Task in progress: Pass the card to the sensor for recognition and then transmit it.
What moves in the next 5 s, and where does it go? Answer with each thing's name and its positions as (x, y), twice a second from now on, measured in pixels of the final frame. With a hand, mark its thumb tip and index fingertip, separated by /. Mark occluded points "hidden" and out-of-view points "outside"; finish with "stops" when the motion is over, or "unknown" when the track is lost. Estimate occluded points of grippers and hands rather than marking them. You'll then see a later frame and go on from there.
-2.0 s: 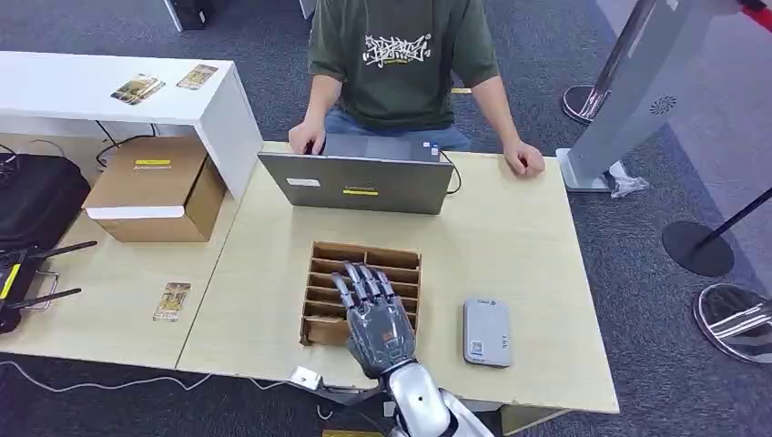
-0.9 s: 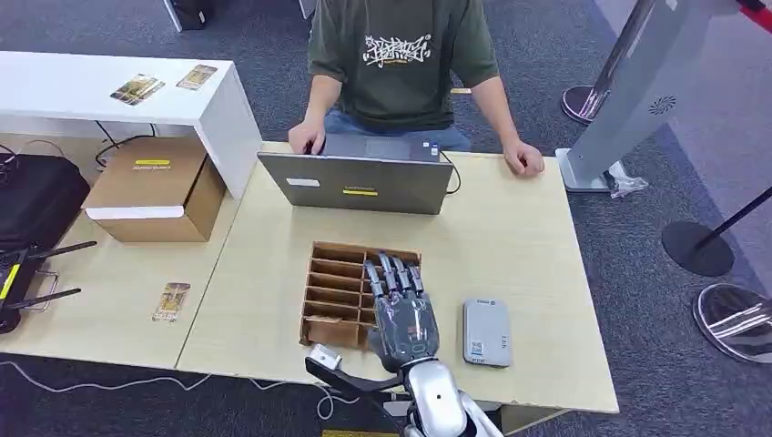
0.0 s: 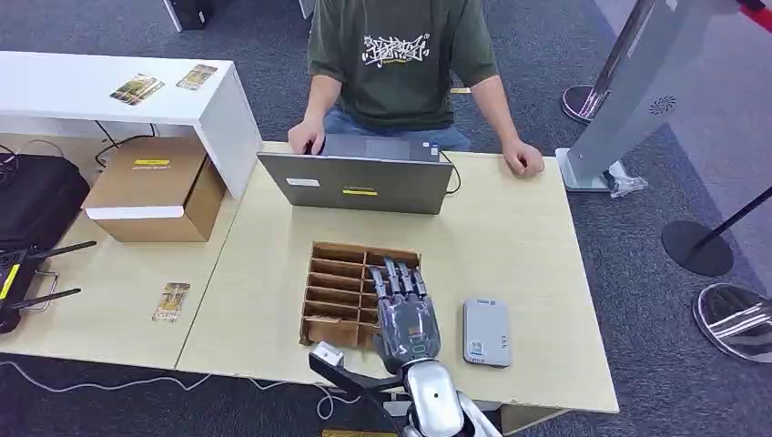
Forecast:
robot hand: (379, 332)/(373, 269) (386, 332)/(381, 268) (390, 333)/(386, 268) (420, 372)/(419, 305) (418, 370)/(417, 304) (416, 369)/(416, 303) (409, 368)/(411, 302) (383, 362)/(376, 298) (387, 352)/(380, 289) (392, 341)/(386, 277) (394, 345)/(390, 280)

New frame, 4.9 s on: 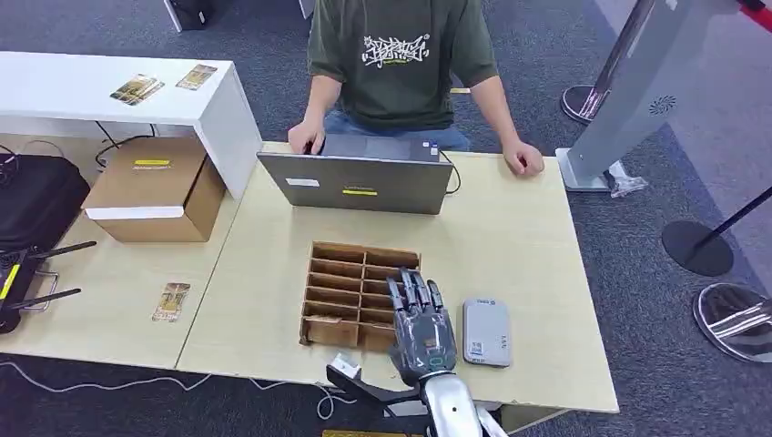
yellow printed card: (386, 327) (386, 327) (386, 327) (386, 327) (386, 327) (386, 327) (386, 327) (386, 327) (386, 325) (393, 322) (409, 299)
robot hand: (394, 345)/(390, 280) (394, 345)/(390, 280) (396, 348)/(392, 284) (395, 348)/(391, 283) (395, 346)/(391, 281) (395, 346)/(392, 281) (397, 342)/(393, 293) (399, 336)/(394, 313) (399, 331)/(394, 317) (401, 328)/(397, 319) (421, 308)/(417, 298)

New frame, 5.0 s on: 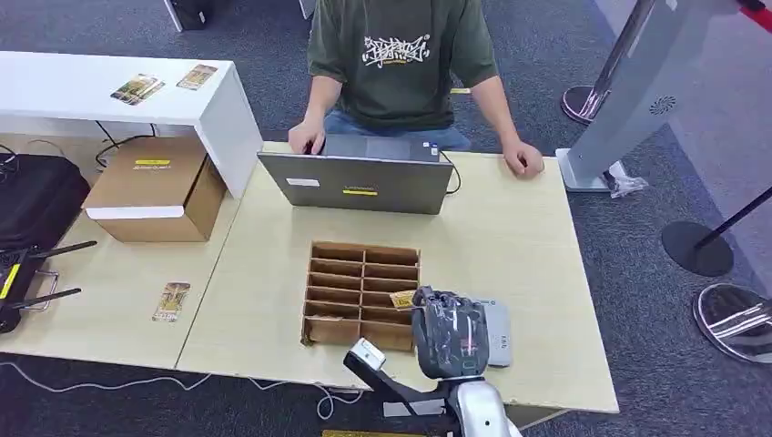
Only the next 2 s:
yellow printed card: (409, 299) (466, 278) (456, 233) (428, 181) (400, 129)
robot hand: (421, 308)/(417, 298) (478, 296)/(478, 286) (469, 249)/(468, 240) (444, 194)/(441, 184) (419, 139)/(414, 129)
human hand on the left: (314, 153)/(300, 155) (306, 150)/(295, 153) (327, 139)/(316, 143) (356, 125)/(344, 132) (385, 111)/(372, 121)

